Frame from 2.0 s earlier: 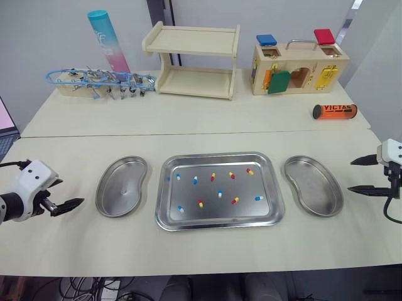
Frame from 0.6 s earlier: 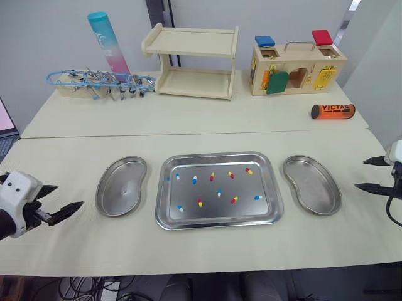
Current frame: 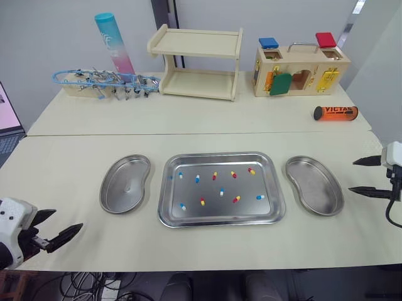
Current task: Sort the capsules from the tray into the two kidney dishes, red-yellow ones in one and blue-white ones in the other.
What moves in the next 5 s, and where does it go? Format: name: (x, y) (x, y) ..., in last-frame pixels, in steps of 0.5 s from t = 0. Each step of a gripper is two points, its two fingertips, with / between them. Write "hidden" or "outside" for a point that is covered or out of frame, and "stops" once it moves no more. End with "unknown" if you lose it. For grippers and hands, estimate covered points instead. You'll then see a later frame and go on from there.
blue-white capsule: (183, 206) (183, 206) (183, 206) (183, 206) (185, 206) (188, 205) (188, 205) (188, 205) (187, 205) (186, 203) (201, 191)
left gripper: (57, 210)/(84, 223) (73, 211)/(97, 227) (87, 212)/(110, 231) (99, 213)/(120, 235) (122, 209)/(141, 236) (136, 206)/(154, 235) (140, 207)/(159, 236) (143, 207)/(161, 236) (145, 206)/(162, 235) (145, 202)/(163, 231) (155, 202)/(171, 233)
right gripper: (352, 163)/(348, 188) (354, 168)/(350, 193) (360, 171)/(355, 196) (368, 174)/(363, 200) (325, 167)/(323, 196) (248, 169)/(248, 200) (208, 186)/(206, 206) (192, 195)/(189, 211) (189, 198)/(185, 211) (187, 200)/(185, 205) (201, 188)/(200, 193)

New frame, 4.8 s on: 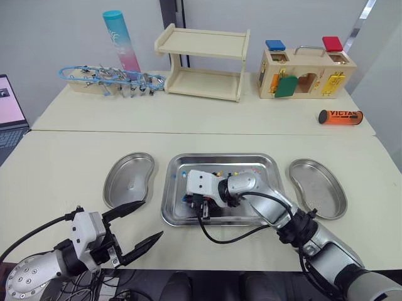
blue-white capsule: (185, 201) (224, 177) (320, 188) (324, 205) (328, 210) (331, 213) (330, 212) (329, 212) (329, 212) (330, 212) hidden
left gripper: (146, 201)/(164, 231) (168, 202)/(182, 237) (176, 203)/(187, 242) (180, 209)/(192, 251) (117, 193)/(138, 221) (64, 189)/(91, 206) (41, 197)/(70, 211) (59, 196)/(86, 213) (105, 198)/(129, 219) (143, 200)/(167, 223) (141, 201)/(165, 223)
right gripper: (187, 198)/(184, 202) (224, 174)/(224, 180) (320, 186)/(318, 189) (335, 187)/(323, 194) (349, 184)/(337, 204) (365, 182)/(355, 209) (376, 183)/(368, 210) (376, 185)/(368, 211) (373, 179)/(365, 205) (346, 164)/(339, 193) (259, 162)/(254, 187)

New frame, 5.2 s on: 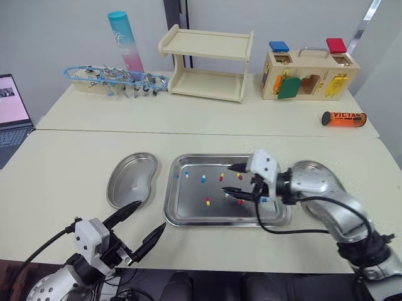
blue-white capsule: (187, 174) (187, 174) (185, 174) (183, 174) (202, 166) (267, 175) (311, 188) (322, 194) (332, 201) stops
left gripper: (141, 201)/(166, 222) (141, 199)/(166, 219) (142, 199)/(168, 219) (143, 199)/(169, 219) (159, 197)/(181, 226) (185, 193)/(200, 229) (179, 185)/(193, 220) (148, 176)/(166, 205) (117, 167)/(139, 190) (54, 184)/(79, 201) (39, 202)/(64, 218)
right gripper: (227, 167)/(220, 188) (192, 169)/(182, 184) (188, 171)/(181, 180) (184, 172)/(180, 176) (202, 163)/(200, 168) (267, 173)/(265, 177) (314, 178)/(311, 187) (330, 173)/(323, 188) (345, 167)/(335, 190) (376, 182)/(373, 209) (383, 184)/(381, 213)

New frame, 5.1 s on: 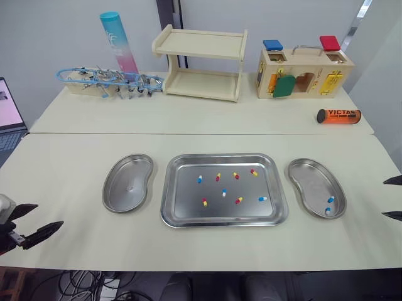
red-yellow capsule: (205, 202) (205, 202) (205, 202) (209, 201) (209, 201) (209, 201) (209, 202) (202, 196) (164, 179) (126, 168) hidden
left gripper: (38, 205)/(64, 221) (72, 200)/(95, 219) (106, 195)/(125, 217) (165, 189)/(177, 215) (195, 189)/(203, 208) (206, 190)/(213, 209) (211, 194)/(216, 208) (205, 192)/(206, 198) (165, 176)/(168, 181) (125, 164)/(133, 170) (116, 160)/(131, 170)
right gripper: (383, 183)/(381, 213) (356, 182)/(359, 214) (330, 180)/(336, 215) (291, 179)/(295, 217) (282, 187)/(284, 225) (281, 190)/(282, 228) (281, 190)/(282, 228) (279, 188)/(280, 226) (263, 180)/(265, 220) (245, 172)/(248, 213) (246, 169)/(247, 208)

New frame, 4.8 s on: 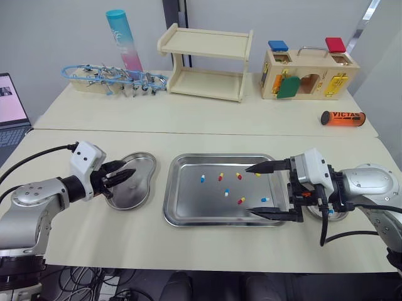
red-yellow capsule: hidden (141, 164) (148, 161) stops
left gripper: (126, 162)/(136, 169) (100, 158)/(123, 171) (43, 182)/(73, 189) (19, 211)/(51, 219) (18, 218)/(51, 225) (51, 214)/(77, 229) (95, 209)/(115, 234) (134, 206)/(150, 236) (138, 205)/(154, 235) (142, 204)/(157, 234) (143, 203)/(158, 234)
right gripper: (245, 170)/(246, 209) (247, 167)/(247, 206) (299, 171)/(295, 204) (371, 166)/(362, 194) (381, 172)/(372, 198) (376, 169)/(366, 194) (330, 162)/(321, 190) (254, 158)/(249, 186) (230, 165)/(224, 185) (206, 171)/(199, 184) (202, 176)/(197, 181)

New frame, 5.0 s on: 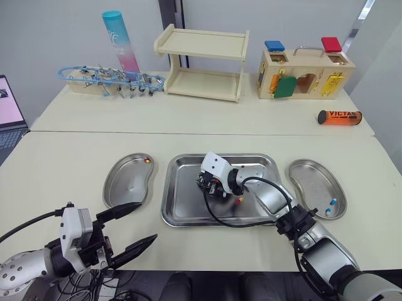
blue-white capsule: (201, 179) (202, 174) (270, 175) (297, 189) (312, 199) (309, 200) stops
left gripper: (143, 203)/(158, 234) (150, 201)/(163, 234) (194, 201)/(200, 243) (202, 197)/(209, 237) (203, 191)/(212, 228) (119, 175)/(141, 197) (45, 192)/(74, 204) (33, 209)/(62, 222) (40, 208)/(67, 221) (72, 196)/(95, 213) (125, 208)/(140, 237)
right gripper: (202, 176)/(197, 181) (199, 170)/(197, 177) (268, 171)/(266, 179) (309, 173)/(299, 184) (333, 173)/(317, 191) (358, 177)/(346, 203) (381, 187)/(374, 215) (382, 193)/(378, 219) (379, 193)/(376, 220) (379, 193)/(375, 220) (367, 184)/(365, 215)

